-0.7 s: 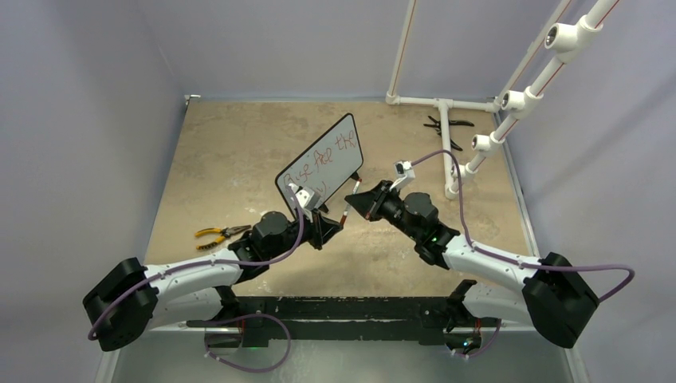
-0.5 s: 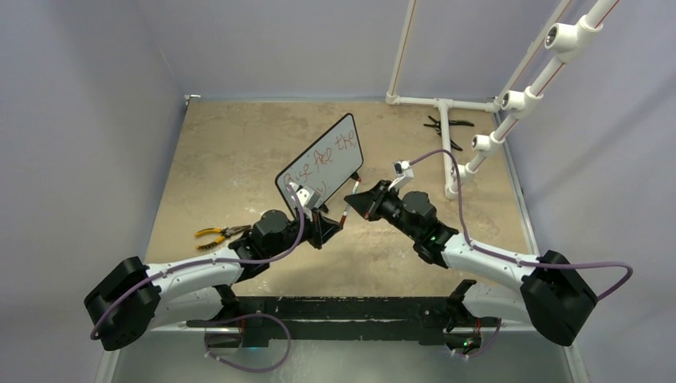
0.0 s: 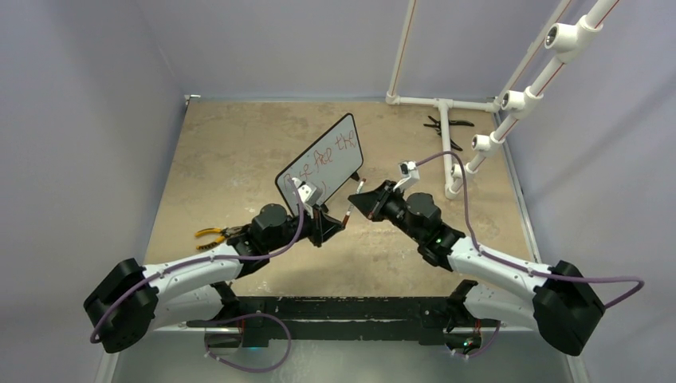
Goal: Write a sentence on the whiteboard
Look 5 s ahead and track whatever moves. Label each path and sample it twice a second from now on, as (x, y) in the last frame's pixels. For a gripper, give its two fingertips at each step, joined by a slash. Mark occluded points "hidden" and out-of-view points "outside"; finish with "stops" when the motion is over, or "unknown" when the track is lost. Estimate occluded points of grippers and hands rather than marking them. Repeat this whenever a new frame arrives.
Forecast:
white marker with red cap: (353, 202) (352, 213) (353, 213) (354, 212) (350, 209) (349, 206) (348, 202) (346, 197) (345, 193) (344, 190) (343, 188)
robot's left gripper: (343, 222)/(344, 223) (335, 211)/(346, 225) (337, 225)/(351, 240) (347, 237)/(349, 239) (345, 232)/(347, 234) (344, 229)/(346, 231) (344, 225)/(345, 226) (342, 220)/(343, 221) (341, 216)/(342, 217) stops
robot's right gripper: (349, 198)/(350, 199) (349, 208)/(349, 208) (350, 207)/(351, 207) (349, 207)/(350, 207) (345, 205)/(346, 205) (344, 204)/(344, 204) (342, 201)/(343, 200) (341, 196)/(341, 196) (339, 192)/(339, 192) stops

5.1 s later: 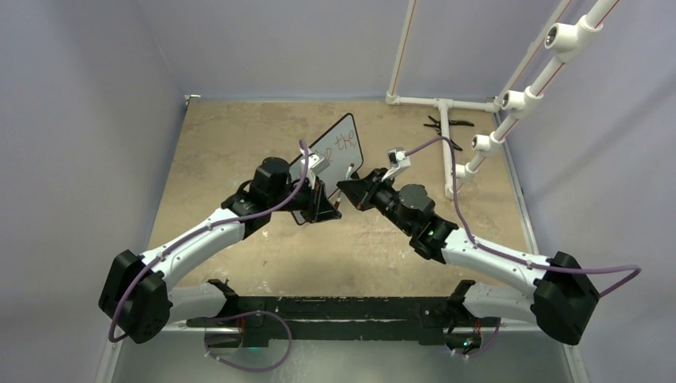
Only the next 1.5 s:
white marker with red cap: (343, 187) (363, 198) (387, 212) (388, 213)
robot's left gripper: (339, 210)/(341, 211) (324, 155)/(339, 169) (263, 120)/(288, 122) (216, 151)/(248, 148)
robot's right gripper: (338, 186)/(339, 186) (362, 190)/(363, 190) (380, 197)/(402, 199) (392, 161)/(421, 160)

